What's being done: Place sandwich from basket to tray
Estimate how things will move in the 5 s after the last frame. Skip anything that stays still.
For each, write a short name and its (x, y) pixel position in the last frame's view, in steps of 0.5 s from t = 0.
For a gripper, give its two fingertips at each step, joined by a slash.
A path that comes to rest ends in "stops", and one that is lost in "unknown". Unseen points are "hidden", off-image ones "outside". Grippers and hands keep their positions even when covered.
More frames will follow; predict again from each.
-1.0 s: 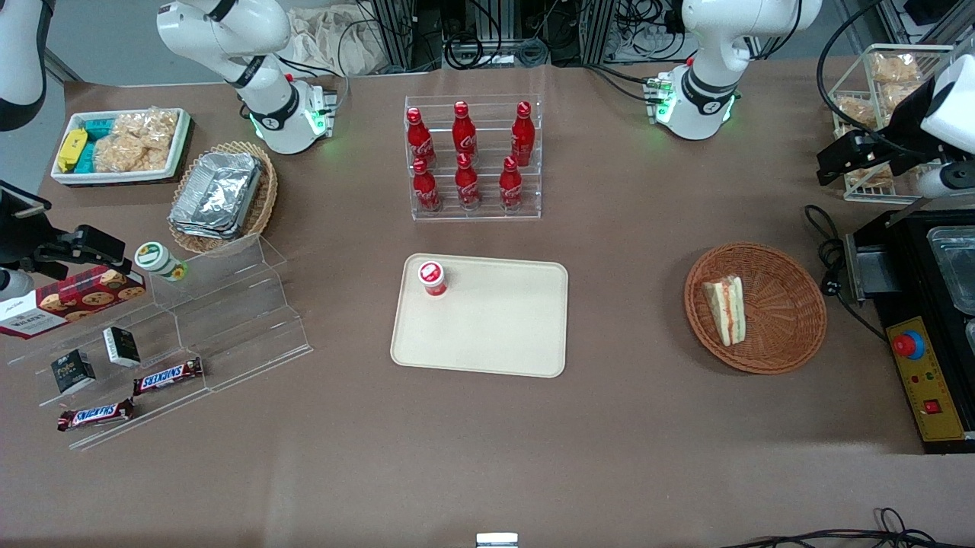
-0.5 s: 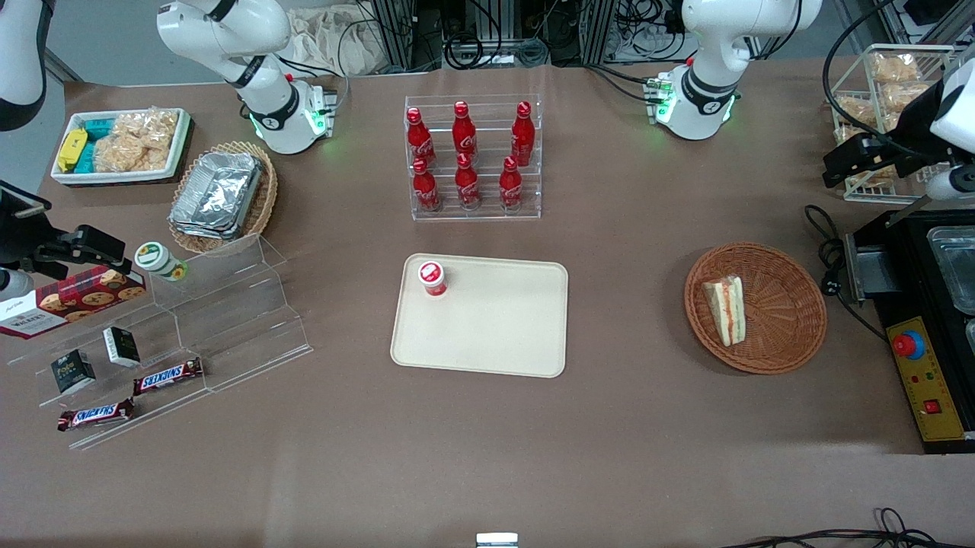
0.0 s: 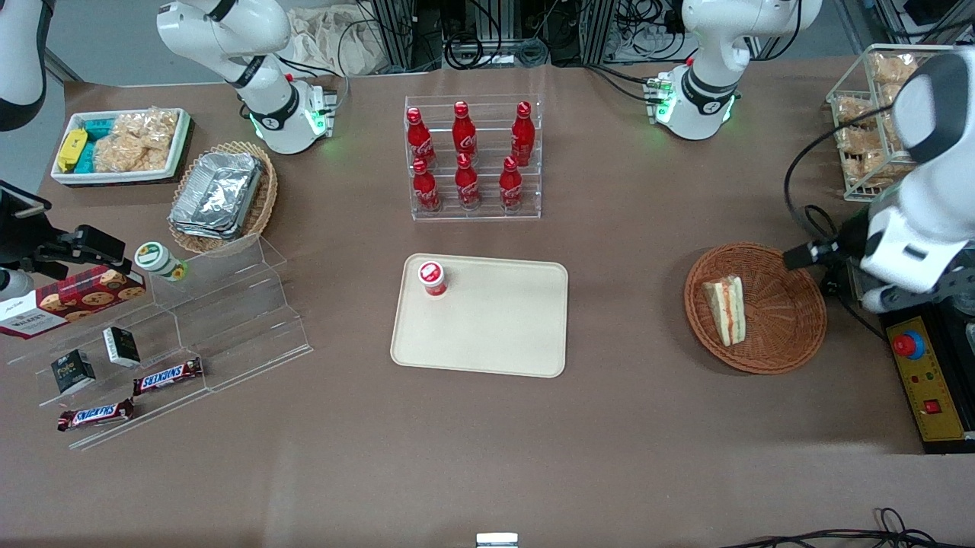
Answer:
wrapped triangular sandwich: (727, 309) (727, 309) (727, 309) (727, 310) (730, 316) (757, 294) (753, 253) (656, 224) (565, 281) (547, 314) hidden
gripper: (792, 271)/(846, 257) (734, 300)/(777, 287) (718, 302)/(760, 291) (714, 303)/(743, 295) (727, 306)/(735, 304) (757, 278)/(765, 276) (750, 226)/(760, 225) (641, 181)/(651, 179) (555, 261)/(562, 259) (539, 306)/(545, 304) (540, 321)/(547, 319)

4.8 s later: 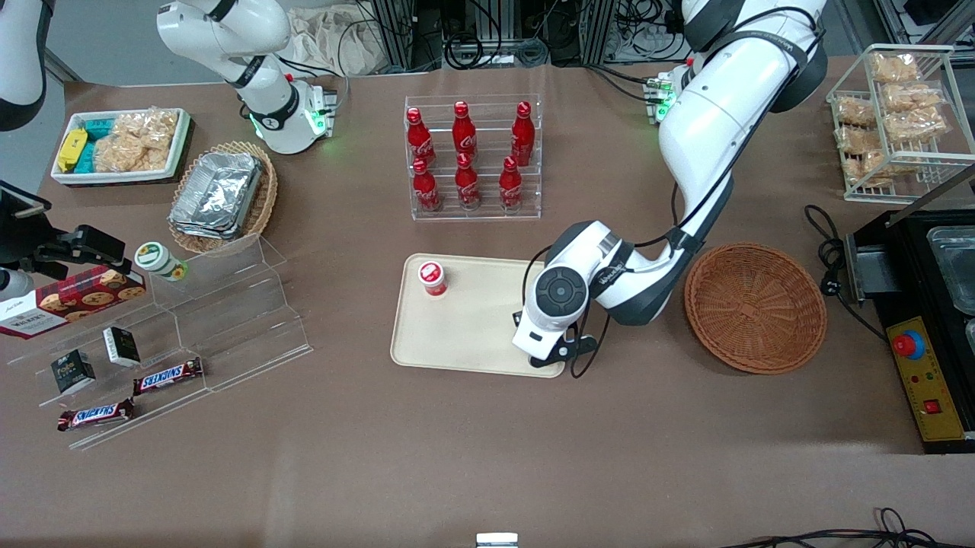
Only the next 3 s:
gripper: (541, 319)/(548, 317) (538, 322)/(549, 319) (529, 338)/(568, 319) (597, 315)/(639, 282) (692, 280)/(742, 250) (791, 241)/(849, 222) (832, 198)/(892, 187)

